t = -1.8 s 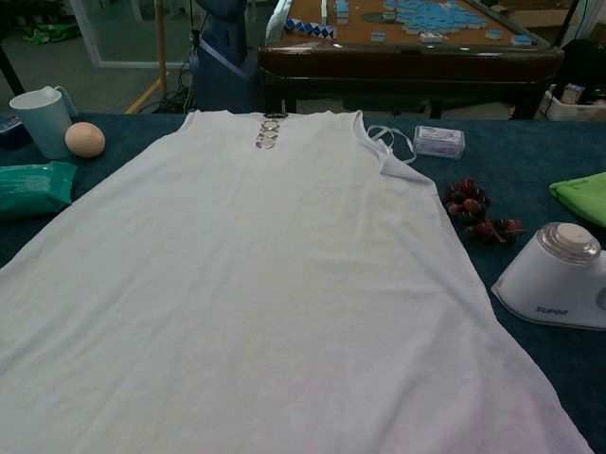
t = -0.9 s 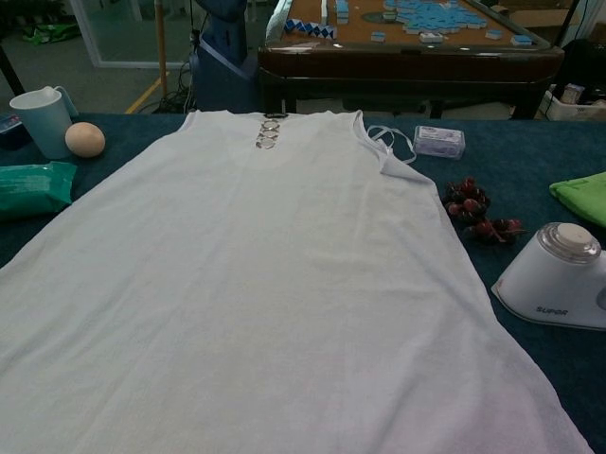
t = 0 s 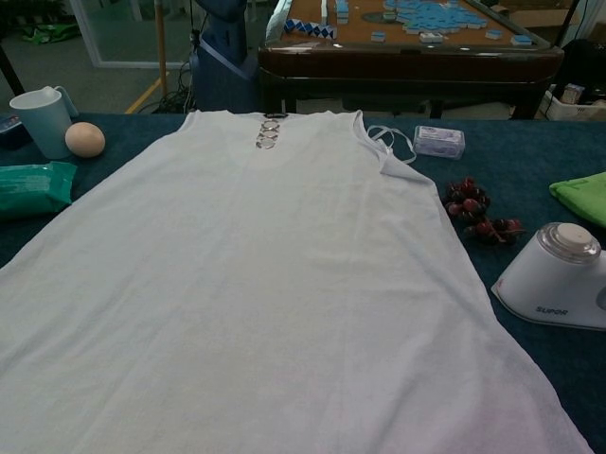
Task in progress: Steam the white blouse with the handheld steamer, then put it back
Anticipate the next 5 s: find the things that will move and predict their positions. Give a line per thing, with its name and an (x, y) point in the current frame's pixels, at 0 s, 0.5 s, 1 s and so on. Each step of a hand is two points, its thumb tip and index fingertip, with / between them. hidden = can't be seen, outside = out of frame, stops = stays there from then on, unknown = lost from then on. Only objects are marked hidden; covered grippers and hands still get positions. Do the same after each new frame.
white handheld steamer: (599, 283) (599, 283) (597, 279) (595, 279) (590, 276) (586, 271) (581, 248) (536, 207) (449, 188) (389, 206) (346, 232)
left robot hand: outside outside outside outside outside outside outside (0, 236)/(57, 154) (33, 326)/(133, 235) (96, 360)/(178, 282) (153, 375)/(205, 311)
right robot hand: outside outside outside (604, 294)/(604, 246) (602, 289)/(601, 245) (599, 281)/(598, 240) (592, 262)/(597, 217) (547, 221)/(550, 174) (457, 198)/(458, 156) (399, 212)/(396, 173) (357, 235)/(351, 197)

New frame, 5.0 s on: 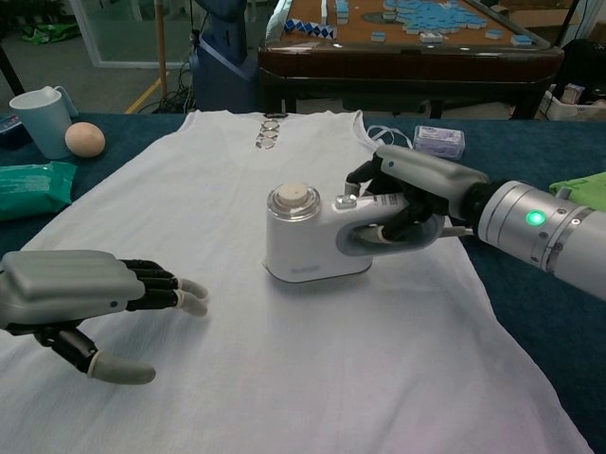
white handheld steamer: (346, 232) (328, 248) (321, 275) (322, 289) (365, 252) (358, 265) (359, 311) (381, 302) (386, 286) (375, 314) (379, 354)
left robot hand: (153, 375)/(205, 311) (151, 380)/(203, 315) (147, 383)/(199, 318) (144, 386)/(196, 321) (143, 391)/(197, 326) (140, 391)/(195, 326) (136, 391)/(192, 326) (137, 392)/(192, 325) (137, 391)/(193, 323) (134, 391)/(191, 322) (132, 393)/(190, 322)
right robot hand: (357, 235)/(351, 197) (339, 248)/(332, 212) (333, 275)/(323, 237) (336, 288)/(324, 250) (376, 253)/(366, 216) (370, 265)/(360, 227) (376, 310)/(359, 270) (396, 300)/(380, 261) (399, 282)/(385, 246) (396, 310)/(376, 273) (409, 350)/(382, 308)

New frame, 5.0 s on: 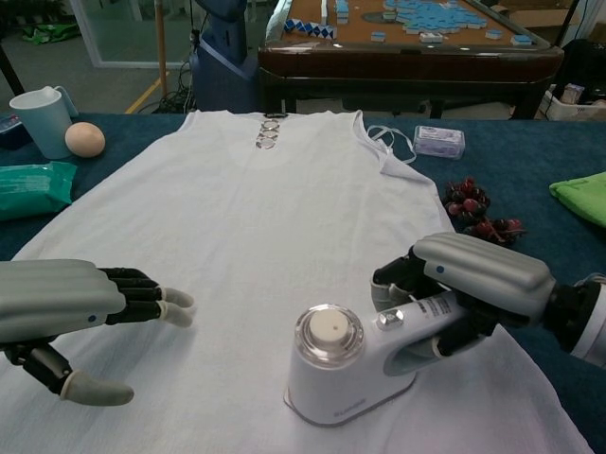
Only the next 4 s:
white handheld steamer: (379, 354) (436, 340) (507, 305) (580, 260) (604, 260) (604, 286) (604, 299) stops
left robot hand: (132, 393)/(190, 322) (133, 393)/(192, 321) (134, 384)/(193, 311) (130, 330)/(185, 260) (118, 274)/(167, 212) (112, 281)/(161, 220) (102, 263)/(148, 206) (52, 217)/(90, 151) outside
right robot hand: (409, 350)/(382, 308) (465, 339)/(437, 297) (535, 308)/(509, 263) (588, 271)/(569, 224) outside outside outside outside outside

